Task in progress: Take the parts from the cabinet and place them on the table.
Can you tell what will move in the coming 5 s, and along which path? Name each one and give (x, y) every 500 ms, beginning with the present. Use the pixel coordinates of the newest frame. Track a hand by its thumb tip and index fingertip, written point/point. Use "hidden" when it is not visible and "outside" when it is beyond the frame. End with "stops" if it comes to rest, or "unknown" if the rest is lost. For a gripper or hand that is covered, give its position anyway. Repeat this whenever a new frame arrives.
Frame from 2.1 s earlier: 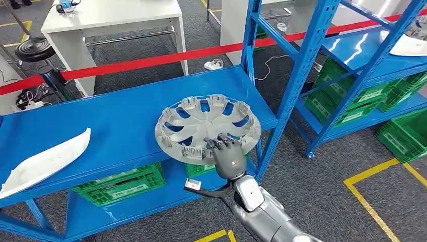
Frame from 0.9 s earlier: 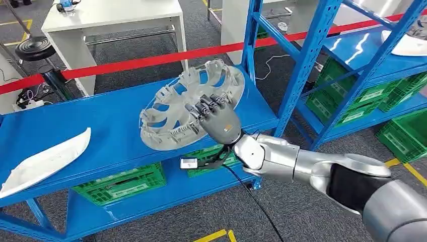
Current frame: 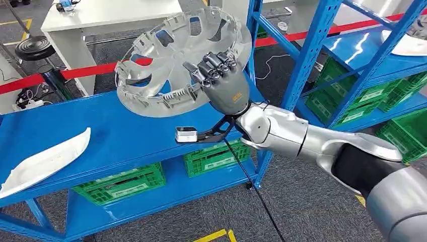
gray plastic wheel cover: (183, 62) (169, 50) (166, 54) (168, 72) (164, 100) (123, 147) (162, 119) (164, 120) (165, 122) (169, 134) (181, 140)
right robot hand: (195, 80)/(184, 64) (187, 74)/(173, 55) (186, 74)/(172, 55) (182, 90)/(169, 74) (181, 114)/(169, 99) (162, 164)/(147, 155) (185, 139)/(173, 124) (186, 138)/(174, 123) (187, 137)/(174, 122) (190, 146)/(179, 132) (198, 152)/(187, 137)

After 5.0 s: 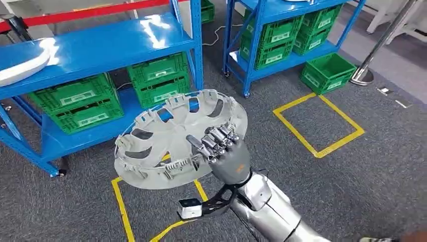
gray plastic wheel cover: (181, 140) (183, 124) (175, 135) (167, 147) (158, 158) (158, 155) (155, 155) (155, 157) (151, 163) (153, 165) (150, 169)
right robot hand: (198, 152)/(187, 137) (202, 132)/(192, 116) (189, 141)/(177, 125) (176, 151)/(162, 134) (165, 159)/(149, 142) (163, 156)/(147, 138) (162, 156)/(146, 139) (162, 158)/(144, 141) (158, 163)/(141, 146) (159, 165)/(142, 149) (157, 170)/(140, 155)
person's right hand: outside outside outside outside outside (394, 108)/(398, 115) (351, 88)/(355, 94) (310, 68)/(314, 73) (276, 58)/(280, 63) (240, 48)/(245, 53) (207, 46)/(212, 50)

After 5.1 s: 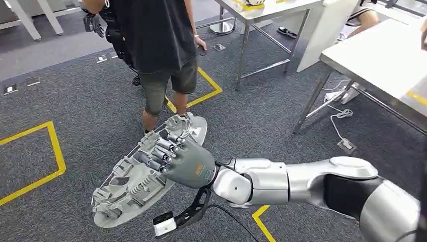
gray plastic wheel cover: (149, 170) (154, 162) (156, 163) (160, 159) (163, 155) (163, 149) (158, 140) (158, 136) (160, 134) (161, 133) (165, 130)
right robot hand: (156, 170)/(139, 156) (159, 164)/(143, 148) (162, 162)/(147, 147) (168, 156)/(153, 142) (171, 150)/(157, 136) (173, 145)/(159, 130) (173, 139)/(160, 123) (175, 135)/(162, 119) (177, 133)/(164, 117) (179, 131)/(166, 115) (177, 129)/(165, 112)
person's right hand: (201, 45)/(206, 50) (161, 45)/(167, 49) (126, 51)/(133, 54) (88, 59)/(95, 62) (44, 72)/(52, 75) (18, 80)/(26, 82) outside outside outside outside outside

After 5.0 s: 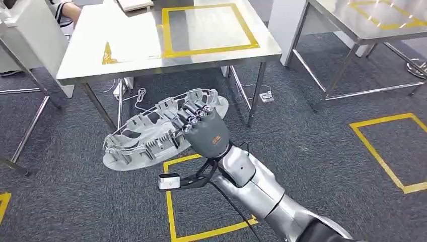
gray plastic wheel cover: (165, 130) (171, 128) (161, 133) (164, 129) (162, 127) (164, 126) (163, 128) (161, 130) (162, 128) (166, 119) (170, 111)
right robot hand: (177, 129)/(165, 112) (185, 128)/(172, 110) (181, 130)/(168, 113) (180, 128)/(167, 111) (179, 127)/(167, 110) (179, 124)/(166, 107) (177, 124)/(164, 108) (175, 123)/(163, 109) (176, 120)/(164, 106) (181, 113)/(170, 98) (186, 106)/(175, 90)

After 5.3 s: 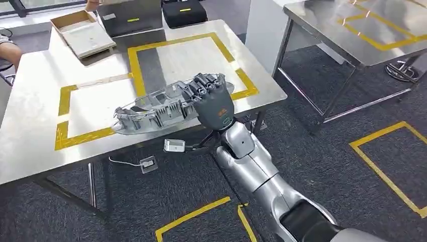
gray plastic wheel cover: (172, 106) (162, 99) (153, 92) (156, 81) (223, 72) (238, 77) (226, 85) (215, 92) (208, 101) (202, 109) (193, 108)
right robot hand: (189, 102)/(179, 86) (175, 93)/(163, 77) (161, 85)/(147, 69) (161, 72)/(148, 56) (226, 70)/(222, 46) (244, 81)/(252, 43) (238, 94)/(240, 56) (223, 101)/(216, 65) (202, 105)/(190, 67) (182, 109)/(163, 70) (183, 114)/(164, 75)

